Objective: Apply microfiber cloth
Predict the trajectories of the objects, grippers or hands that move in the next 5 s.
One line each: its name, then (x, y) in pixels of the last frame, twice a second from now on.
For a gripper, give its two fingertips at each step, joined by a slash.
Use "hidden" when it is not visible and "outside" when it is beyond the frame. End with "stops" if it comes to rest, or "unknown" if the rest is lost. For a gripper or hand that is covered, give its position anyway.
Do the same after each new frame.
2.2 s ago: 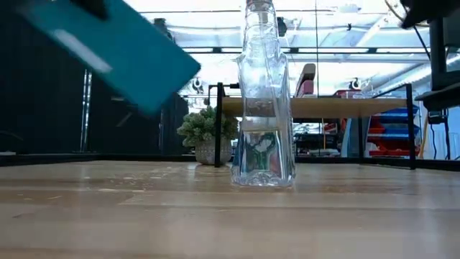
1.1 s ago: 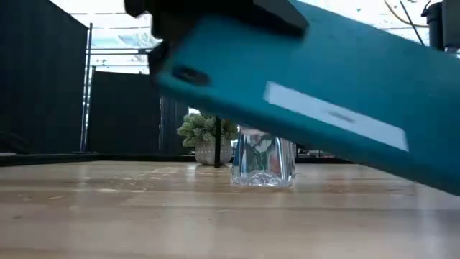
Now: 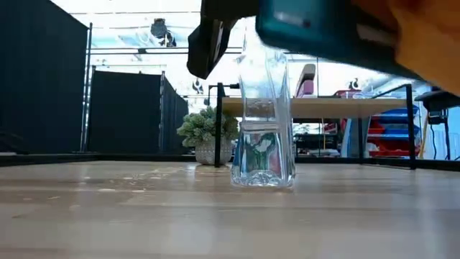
teal tablet: (363, 18) hidden (359, 14) (385, 27) (379, 39) (377, 41) (372, 39) (363, 37) (362, 34) (367, 25) (377, 11)
orange microfiber cloth: (428, 37) hidden (449, 129) (447, 142) (452, 150) (451, 65) (439, 17) (423, 32) (423, 33) (437, 97) (458, 189)
left gripper: (323, 0)/(316, 0) (309, 0)/(302, 0) (302, 0)/(291, 0) (334, 0)/(323, 3) (334, 3)/(323, 10) (336, 3)/(324, 12) (337, 1)/(326, 11) (338, 0)/(328, 10) (335, 0)/(325, 6) (334, 0)/(323, 4) (326, 0)/(315, 0)

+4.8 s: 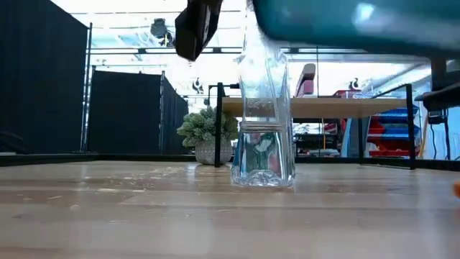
teal tablet: (377, 11) hidden (367, 4) (370, 14) (368, 9) (401, 37) (400, 100) (379, 142) (378, 155) (381, 162) (382, 169)
orange microfiber cloth: (458, 189) hidden hidden hidden hidden hidden hidden (458, 179) stops
left gripper: (334, 0)/(323, 0) (313, 0)/(303, 0) (320, 0)/(310, 0) (323, 0)/(313, 0) outside (270, 29)/(248, 18) (262, 13)/(239, 7) (251, 1)/(227, 0) (248, 0)/(223, 0) stops
right gripper: outside outside outside outside outside outside (394, 147)/(399, 126) (388, 162)/(399, 139) (395, 173)/(403, 145) (414, 176)/(410, 143) (436, 176)/(419, 146)

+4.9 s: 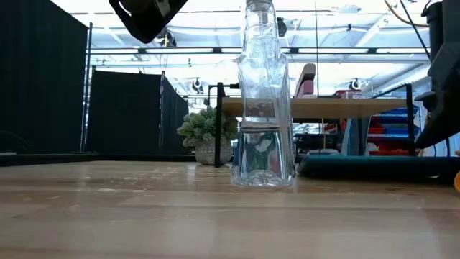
left gripper: (248, 0)/(223, 0) (248, 0)/(223, 0) outside outside outside outside (167, 28)/(161, 26) (160, 48)/(155, 47) (160, 54)/(155, 54) (145, 67)/(140, 67) (128, 70)/(124, 70)
right gripper: (431, 178)/(417, 146) (453, 164)/(428, 144) (454, 166)/(431, 151) (455, 167)/(434, 158) (456, 169)/(437, 165) (440, 154)/(420, 147) (384, 131)/(377, 126) (336, 86)/(341, 85) (335, 69)/(340, 69) (340, 78)/(345, 79) (346, 78)/(350, 79)

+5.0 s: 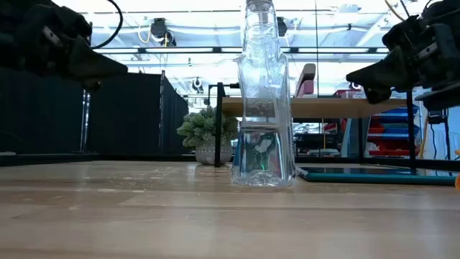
left gripper: (128, 70)/(124, 70) (118, 60)/(113, 62) (108, 51)/(103, 53) stops
right gripper: (346, 78)/(350, 79) (350, 72)/(354, 74) (354, 66)/(358, 68) (361, 60)/(365, 62) stops

